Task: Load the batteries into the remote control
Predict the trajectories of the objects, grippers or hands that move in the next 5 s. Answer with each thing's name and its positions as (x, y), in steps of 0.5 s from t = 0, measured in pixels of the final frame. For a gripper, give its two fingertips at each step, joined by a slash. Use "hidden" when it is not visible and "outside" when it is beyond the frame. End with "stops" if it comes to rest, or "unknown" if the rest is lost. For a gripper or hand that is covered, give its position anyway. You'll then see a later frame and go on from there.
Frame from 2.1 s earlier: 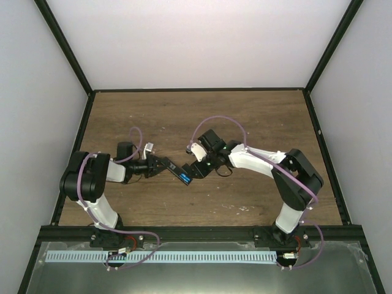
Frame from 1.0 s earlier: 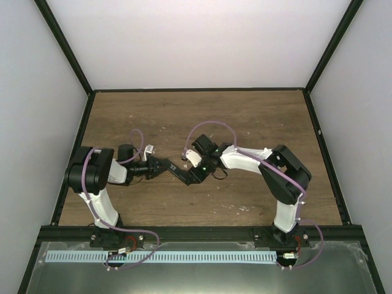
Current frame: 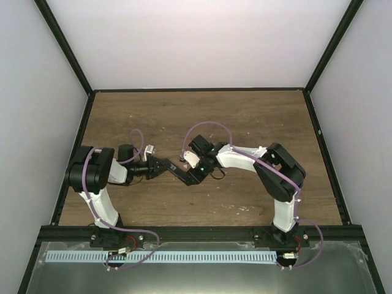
robot's right gripper: (188, 182)/(191, 178) (187, 182)/(191, 178) (186, 182)/(190, 178) (184, 183)/(190, 176) (180, 179)/(188, 170) (184, 174)/(189, 169) (183, 174)/(188, 170) (183, 174)/(188, 169) (188, 175)/(192, 171) (189, 180)/(192, 177) (188, 180)/(190, 178)

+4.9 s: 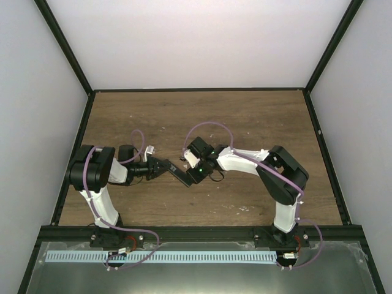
robot's right gripper: (188, 180)/(191, 178) (186, 178)/(188, 177) (183, 176)/(185, 175) (183, 174)/(184, 173) (193, 183)/(197, 181) (193, 185)/(197, 182) (193, 186)/(198, 183) (190, 184)/(195, 183) stops

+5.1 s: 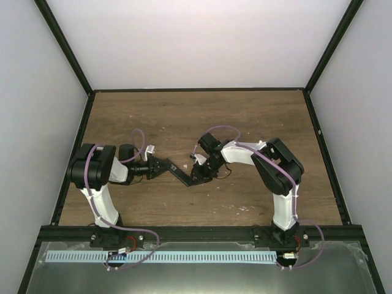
black remote control: (178, 172) (178, 171) (177, 171) (177, 170) (177, 168) (177, 167) (179, 167) (182, 170) (186, 170) (189, 169) (189, 169)
black battery cover: (185, 178) (184, 177) (184, 177) (184, 176) (184, 174) (184, 173) (185, 173) (188, 176) (192, 178) stops
robot's left gripper: (171, 166)/(171, 165) (171, 165)/(171, 164) (171, 165)/(171, 164) (170, 163)/(171, 162) (170, 161)/(170, 161) (170, 161)/(170, 160) (171, 161)/(171, 160) (174, 166)/(175, 165) (182, 161)/(182, 161) stops
robot's right gripper: (190, 184)/(194, 184) (190, 184)/(193, 184) (190, 183)/(192, 183) (189, 182)/(192, 182) (188, 179)/(191, 180) (188, 178)/(191, 178) (189, 177)/(194, 177) (196, 177)/(207, 174) (190, 171)/(199, 166) (189, 172)/(196, 168) (188, 173)/(191, 171)

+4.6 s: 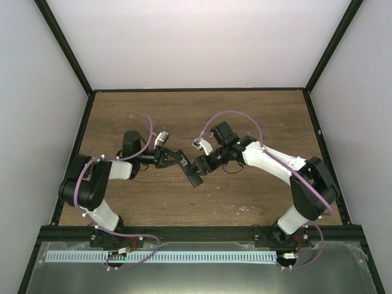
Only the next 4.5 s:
black remote control: (189, 168) (189, 169) (190, 169) (189, 169) (207, 163) (224, 157) stops
robot's left gripper: (182, 159)/(182, 159) (183, 160)/(183, 159) (183, 159)/(183, 158) (184, 159)/(183, 157) (161, 153)/(166, 148) (158, 157)/(165, 151) (158, 158)/(165, 152) (158, 159)/(165, 153) (157, 156)/(165, 150) (152, 151)/(163, 146)
robot's right gripper: (189, 172)/(195, 169) (188, 173)/(191, 172) (189, 173)/(190, 173) (189, 173)/(189, 172) (207, 168)/(208, 167) (230, 159)/(232, 158) (228, 159)/(230, 158) (219, 166)/(227, 156) (209, 152)/(229, 141) (237, 141)/(258, 139)

